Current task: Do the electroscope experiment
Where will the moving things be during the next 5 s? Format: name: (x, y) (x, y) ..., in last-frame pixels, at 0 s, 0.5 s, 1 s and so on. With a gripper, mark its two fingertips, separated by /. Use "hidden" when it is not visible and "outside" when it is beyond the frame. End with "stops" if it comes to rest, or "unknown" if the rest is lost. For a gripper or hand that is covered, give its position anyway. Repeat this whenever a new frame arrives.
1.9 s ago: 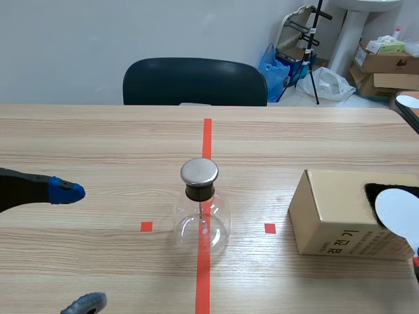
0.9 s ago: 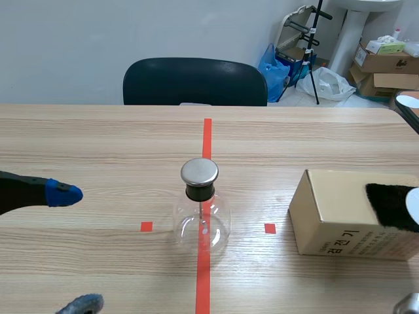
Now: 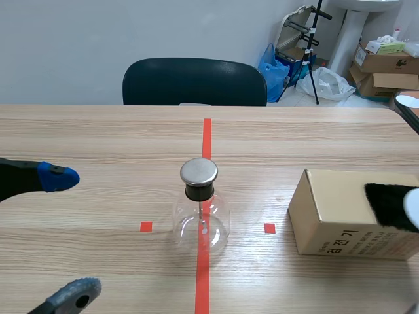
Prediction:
white round paddle: (414, 209) (393, 217) (403, 219) (417, 219) (413, 223) (404, 227) hidden (410, 226) (412, 218) (407, 190) (354, 135)
robot's left gripper: (79, 184)/(95, 274) (78, 183)/(94, 273) (78, 183)/(94, 273) (78, 183)/(94, 273) (77, 183)/(94, 272) (76, 181)/(93, 270) (76, 181)/(93, 270) (76, 181)/(93, 271) (76, 181)/(93, 271) (77, 183)/(94, 272) (90, 215)/(102, 272)
robot's right gripper: outside outside (416, 268)/(417, 268) outside outside outside outside outside outside outside (377, 169)/(378, 168)

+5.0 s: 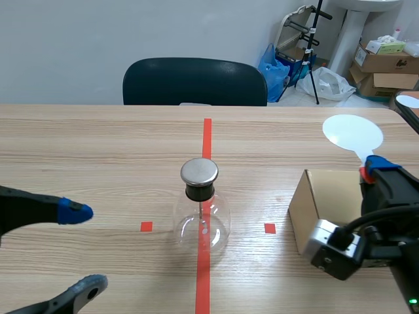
white round paddle: (354, 135) (308, 126) (294, 136) (280, 145) (271, 151) stops
robot's left gripper: (90, 215)/(102, 272) (128, 258)/(128, 258) (153, 237)/(153, 237) (156, 233)/(156, 233) (158, 231)/(158, 231) stops
robot's right gripper: (377, 169)/(378, 168) (323, 158)/(323, 157) (293, 169)/(293, 168) (291, 178)/(291, 177) (286, 180)/(286, 179) stops

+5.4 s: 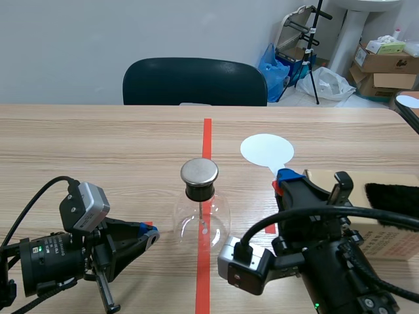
white round paddle: (268, 153) (275, 152) (279, 156) (274, 154) (250, 158) (214, 164) (203, 168) (202, 169) (220, 165) (264, 157) (308, 149)
robot's right gripper: (283, 182)/(283, 181) (290, 181)/(290, 180) (292, 186)/(292, 185) (289, 184)/(289, 183) (267, 187)/(267, 187) (236, 191)/(236, 190) (226, 195)/(226, 194) (226, 195)/(226, 194) (226, 195)/(226, 194) (255, 185)/(255, 184) (318, 178)/(318, 177)

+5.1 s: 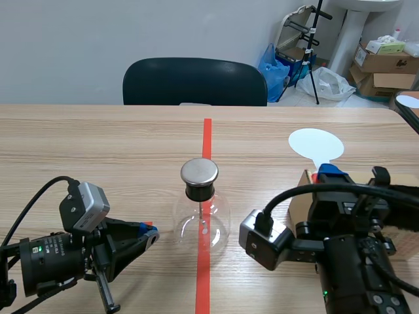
white round paddle: (317, 147) (295, 149) (233, 159) (204, 168) (200, 170) (211, 166) (229, 160) (253, 154) (287, 150) (308, 147) (308, 147)
robot's right gripper: (324, 178)/(324, 177) (310, 178)/(310, 177) (249, 187)/(249, 186) (224, 196)/(224, 196) (224, 197)/(224, 196) (224, 197)/(224, 196) (228, 194)/(229, 194) (283, 179)/(283, 178) (315, 178)/(316, 177) stops

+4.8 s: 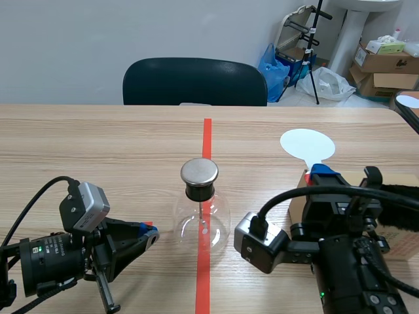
white round paddle: (308, 147) (308, 147) (308, 147) (308, 147) (308, 147) (308, 147) (300, 148) (282, 149) (264, 151) (225, 162) (207, 167)
robot's right gripper: (316, 178)/(317, 177) (316, 178)/(317, 177) (316, 178)/(317, 177) (316, 178)/(317, 177) (316, 178)/(317, 177) (316, 178)/(317, 177) (316, 178)/(317, 177) (316, 178)/(317, 177) (288, 179)/(289, 178) (238, 191)/(238, 190) (231, 193)/(231, 192)

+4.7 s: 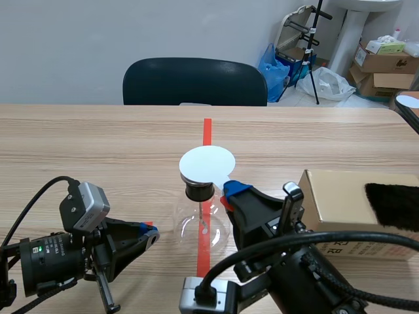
white round paddle: (208, 167) (206, 168) (204, 169) (204, 169) (204, 169) (204, 169) (204, 169) (204, 169) (205, 168) (207, 167) (264, 153)
robot's right gripper: (231, 193)/(231, 192) (229, 194)/(229, 193) (227, 195)/(227, 194) (227, 195)/(227, 194) (227, 195)/(227, 194) (227, 195)/(227, 194) (227, 195)/(227, 194) (227, 195)/(227, 194) (227, 195)/(227, 194) (230, 194)/(230, 193) (278, 180)/(278, 179)

